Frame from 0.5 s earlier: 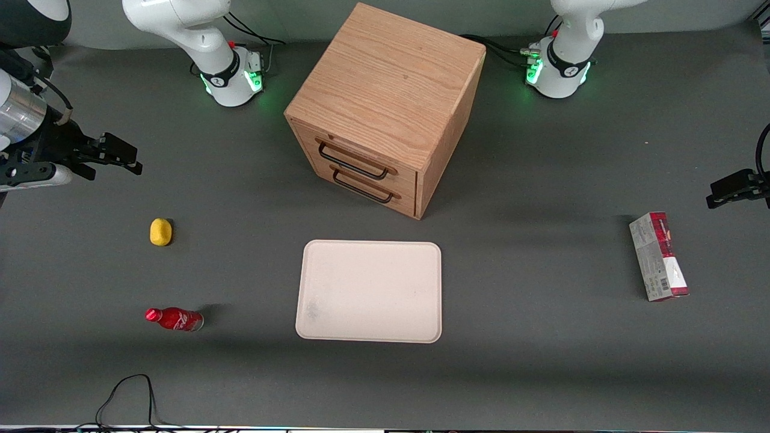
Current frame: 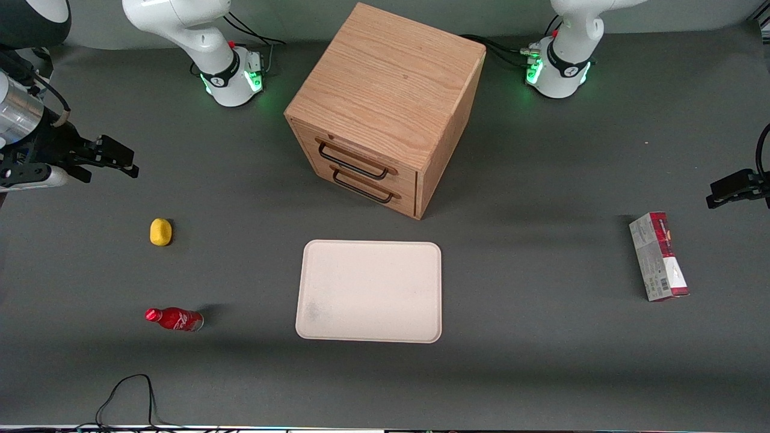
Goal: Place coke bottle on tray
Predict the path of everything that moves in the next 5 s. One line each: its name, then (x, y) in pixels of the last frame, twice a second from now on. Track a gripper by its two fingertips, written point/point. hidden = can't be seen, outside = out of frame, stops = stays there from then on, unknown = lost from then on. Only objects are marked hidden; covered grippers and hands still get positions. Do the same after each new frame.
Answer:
red coke bottle: (177, 320) (177, 320) (177, 320) (177, 320) (177, 320) (177, 320) (173, 319) (156, 313) (177, 290) (265, 289) (308, 302)
gripper: (92, 179)/(136, 174) (62, 241)/(108, 240) (109, 313)/(149, 309) (137, 323)/(173, 318) (144, 325)/(179, 318) (158, 323)/(174, 320) (158, 323)/(172, 320) (135, 320)/(151, 317) (133, 288)/(151, 286) (241, 278)/(260, 277) (296, 299)/(311, 298)

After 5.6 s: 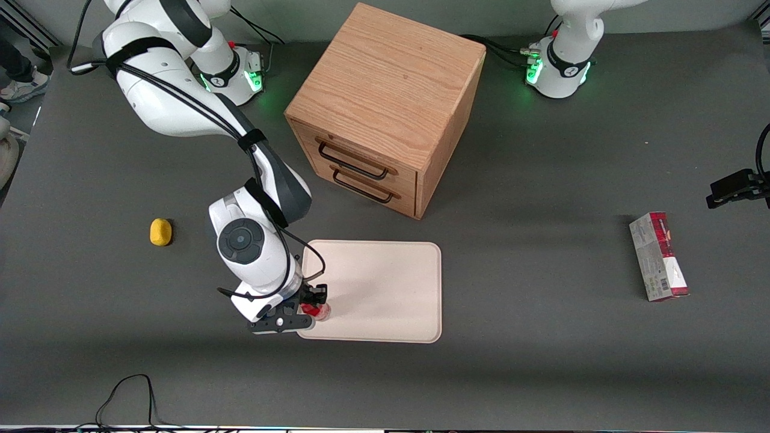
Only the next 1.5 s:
gripper: (297, 307)/(316, 305) (267, 308)/(306, 307) (131, 245)/(179, 241) (82, 179)/(127, 175)

